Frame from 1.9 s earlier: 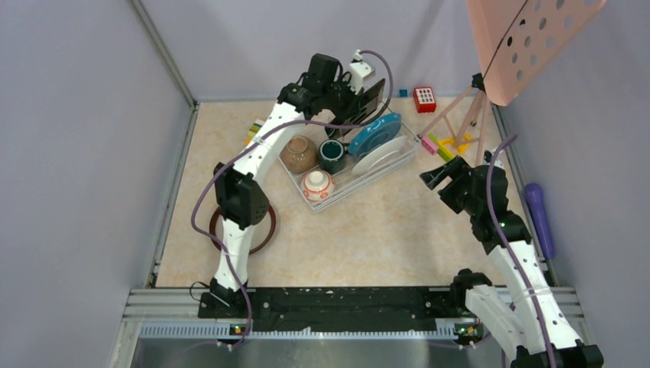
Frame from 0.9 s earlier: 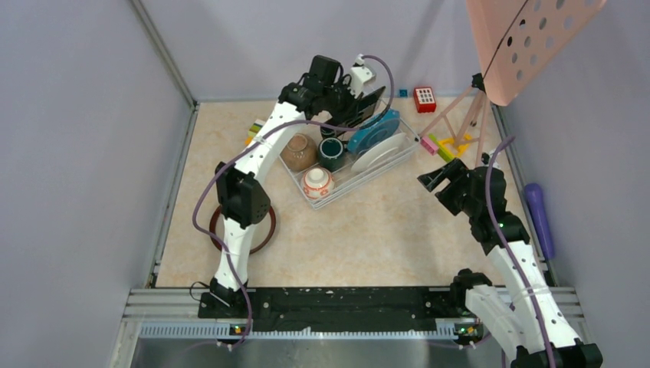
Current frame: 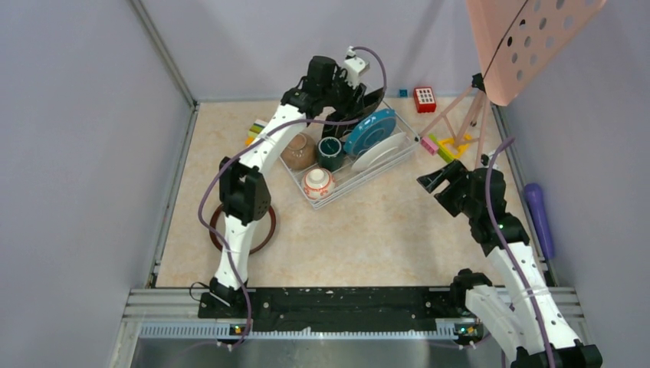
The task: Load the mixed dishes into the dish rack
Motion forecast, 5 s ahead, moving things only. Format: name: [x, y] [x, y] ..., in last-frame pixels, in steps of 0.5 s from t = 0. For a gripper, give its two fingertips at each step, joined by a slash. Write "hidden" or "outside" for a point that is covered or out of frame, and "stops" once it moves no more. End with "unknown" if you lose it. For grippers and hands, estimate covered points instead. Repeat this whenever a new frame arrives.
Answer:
round plate with dark red rim: [243, 226] [243, 226] [243, 226] [243, 226] [243, 226] [242, 226] [233, 236] [257, 228] [280, 227] [299, 225] [300, 226]
white and orange bowl: [318, 183] [318, 183] [318, 183] [320, 184] [328, 187] [334, 189] stops
robot's left gripper: [351, 98]/[362, 107] [326, 90]/[348, 101] [251, 160]/[279, 156] [246, 213]/[272, 208] [263, 222]/[288, 222] [260, 232]/[282, 231] [259, 231]/[259, 231] [274, 212]/[274, 212] [286, 215]/[286, 215] [310, 220]/[310, 220] [312, 220]/[312, 220]
robot's right gripper: [420, 178]/[435, 193] [406, 178]/[424, 196] [354, 182]/[371, 197] [340, 183]/[343, 186] [359, 185]/[360, 187] [361, 171]/[377, 186] [365, 169]/[380, 184] [357, 173]/[374, 184] [317, 191]/[339, 199] [302, 188]/[328, 200] [308, 210]/[316, 214]

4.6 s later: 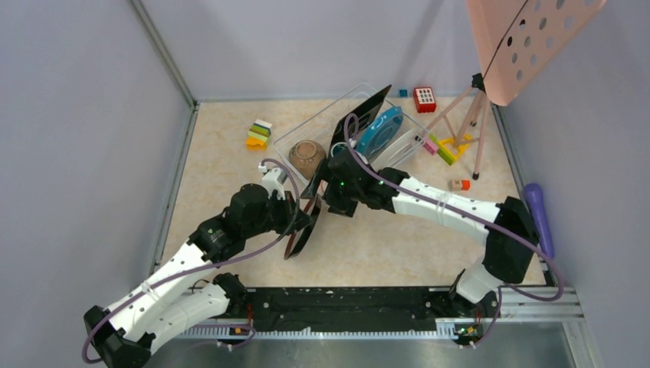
round plate with dark red rim: [304, 225] [299, 226] [298, 229] [299, 233] [294, 230] [285, 217] [272, 185] [294, 141] [315, 96] [332, 90] [339, 100]
robot's left gripper: [312, 219]/[312, 219] [311, 222]/[311, 222] [300, 218]/[319, 228] [301, 233]/[319, 246] [304, 234]/[306, 235] [297, 227]/[301, 230] [275, 183]/[280, 185] [277, 117]/[282, 119] [309, 93]/[313, 95] [326, 91]/[328, 93] [334, 97]/[336, 99]
robot's right gripper: [302, 197]/[328, 209] [308, 212]/[313, 215] [309, 218]/[315, 222] [308, 220]/[314, 223] [308, 216]/[313, 220] [316, 189]/[335, 207] [352, 177]/[371, 191] [368, 181]/[391, 187] [366, 183]/[390, 183] [362, 182]/[385, 182] [362, 177]/[385, 178]

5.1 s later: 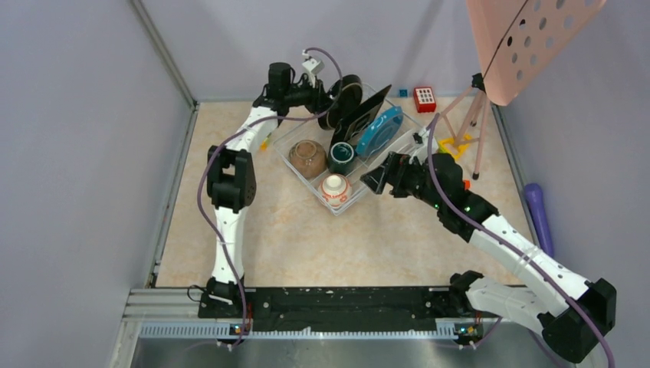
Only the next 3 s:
robot's left gripper: [335, 102]/[337, 104] [338, 94]/[349, 104] [308, 85]/[329, 94] [236, 173]/[264, 169] [214, 196]/[240, 189] [219, 174]/[246, 170] [221, 174]/[247, 171]
robot's right gripper: [363, 176]/[385, 177] [372, 177]/[397, 183] [388, 183]/[414, 182] [409, 192]/[439, 190] [430, 184]/[459, 185] [438, 174]/[468, 178] [438, 174]/[468, 178]

